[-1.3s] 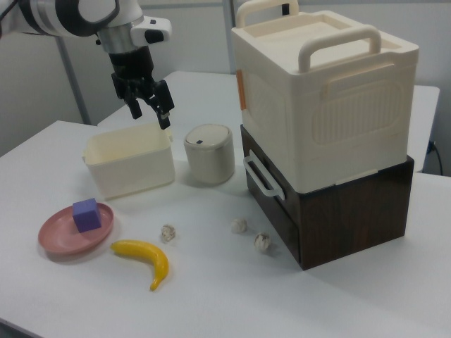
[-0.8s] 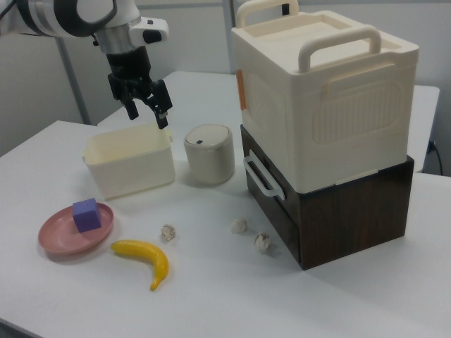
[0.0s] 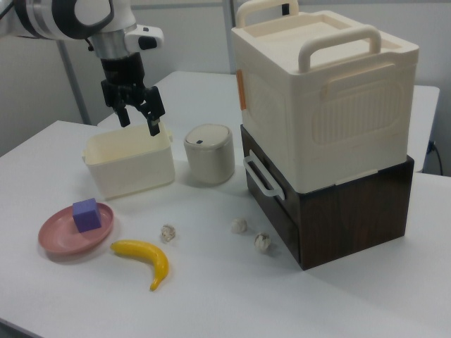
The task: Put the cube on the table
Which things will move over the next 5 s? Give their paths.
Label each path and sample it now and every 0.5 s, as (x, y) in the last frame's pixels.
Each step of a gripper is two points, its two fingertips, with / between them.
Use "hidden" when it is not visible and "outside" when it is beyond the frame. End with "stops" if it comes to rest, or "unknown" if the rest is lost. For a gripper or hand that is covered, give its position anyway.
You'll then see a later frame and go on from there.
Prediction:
gripper: (155, 134)/(128, 127) (139, 165)/(108, 160) (116, 184)/(80, 184) (97, 198)/(62, 202) (95, 210)/(61, 219) (107, 216)/(76, 225) (104, 219)/(73, 228) (103, 216)/(72, 225) (89, 217)/(58, 221) (93, 212)/(63, 215) (96, 212)/(67, 215)

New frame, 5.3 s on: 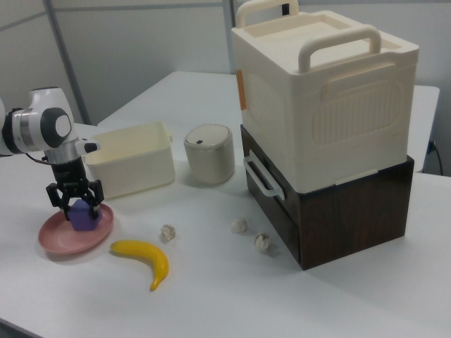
purple cube: (85, 215) (94, 202) (104, 189) (121, 189) (142, 194) (162, 200) (179, 203) (193, 204) stops
gripper: (96, 218)/(71, 219) (94, 216)/(77, 217) (106, 197)/(90, 195) (135, 191)/(120, 188) (159, 194)/(145, 191) (165, 196)/(151, 192) (171, 193)/(150, 186) (175, 189)/(154, 182) (180, 161)/(157, 153) (176, 138)/(147, 130) (164, 128)/(140, 117)

